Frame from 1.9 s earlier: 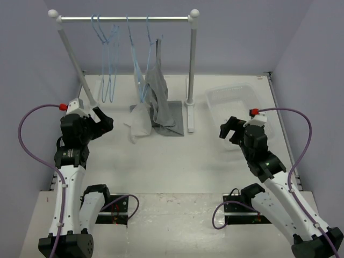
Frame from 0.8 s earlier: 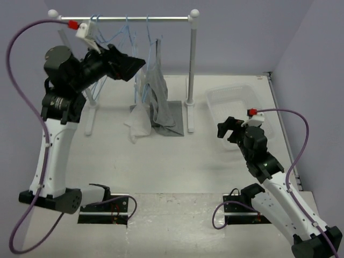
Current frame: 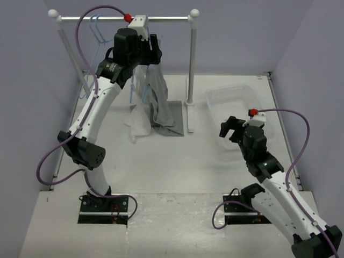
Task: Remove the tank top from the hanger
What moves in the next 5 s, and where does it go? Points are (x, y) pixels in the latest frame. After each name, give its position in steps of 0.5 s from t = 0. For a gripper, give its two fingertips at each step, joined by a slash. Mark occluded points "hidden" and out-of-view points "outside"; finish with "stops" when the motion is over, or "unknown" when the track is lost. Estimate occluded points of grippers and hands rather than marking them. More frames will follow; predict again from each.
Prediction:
grey tank top: (162, 104) (161, 102) (160, 100) (161, 118) (162, 129) (163, 131) (163, 131) (163, 130) (170, 125) (170, 130) (169, 134)
light blue wire hanger: (151, 62) (153, 60) (151, 59) (151, 96) (156, 118) (160, 123) (160, 123) (160, 123) (161, 119) (162, 108) (159, 84)
robot's left gripper: (147, 53)/(161, 53) (158, 51)/(158, 51) (154, 43)/(154, 43) (154, 84)/(154, 84) (160, 118)/(160, 118) (164, 120)/(164, 120) (165, 121)/(165, 121) (163, 121)/(163, 121) (162, 122)/(162, 122) (162, 116)/(162, 116) (164, 88)/(164, 88)
robot's right gripper: (222, 123)/(242, 127) (222, 124)/(242, 127) (222, 124)/(241, 127) (216, 126)/(234, 127) (192, 129)/(205, 120) (181, 127)/(189, 117) (184, 113)/(186, 111) (189, 107)/(189, 107) (215, 100)/(215, 100) (202, 109)/(202, 108) (194, 126)/(194, 126)

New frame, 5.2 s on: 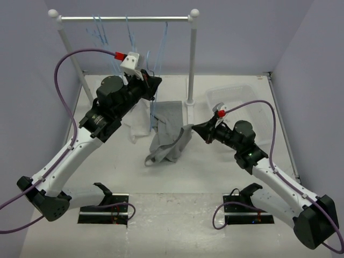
grey tank top: (169, 134) (170, 140) (170, 140) (170, 140) (170, 140) (170, 140) (170, 140) (171, 139) (184, 133) (221, 105) (238, 106)
light blue wire hanger: (157, 75) (159, 73) (159, 47) (158, 35) (159, 48) (163, 56) (164, 56) (161, 56) (166, 58) (161, 57) (161, 58)
robot's left gripper: (161, 78)/(161, 78) (164, 73)/(164, 74) (159, 42)/(159, 42) (162, 38)/(162, 38) (155, 50)/(169, 49) (152, 75)/(171, 77) (146, 113)/(163, 119) (143, 117)/(161, 124) (142, 115)/(159, 123) stops
robot's right gripper: (192, 127)/(192, 127) (189, 133)/(203, 123) (195, 128)/(211, 121) (196, 123)/(213, 117) (195, 123)/(213, 117) (184, 128)/(200, 119) (160, 135)/(174, 127) (165, 138)/(169, 137) (186, 116)/(187, 116) (240, 74)/(241, 74) (245, 89)/(246, 89)

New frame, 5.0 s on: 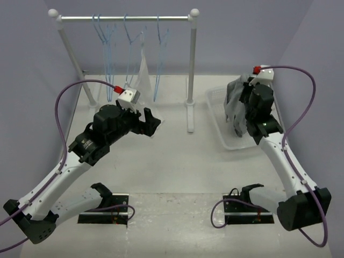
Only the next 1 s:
grey tank top: (239, 104) (233, 125) (233, 126)
robot's left gripper: (141, 114)/(160, 120) (144, 112)/(162, 119) (134, 110)/(154, 114)
robot's right gripper: (247, 85)/(248, 85) (238, 102)/(257, 110) (244, 107)/(263, 118)

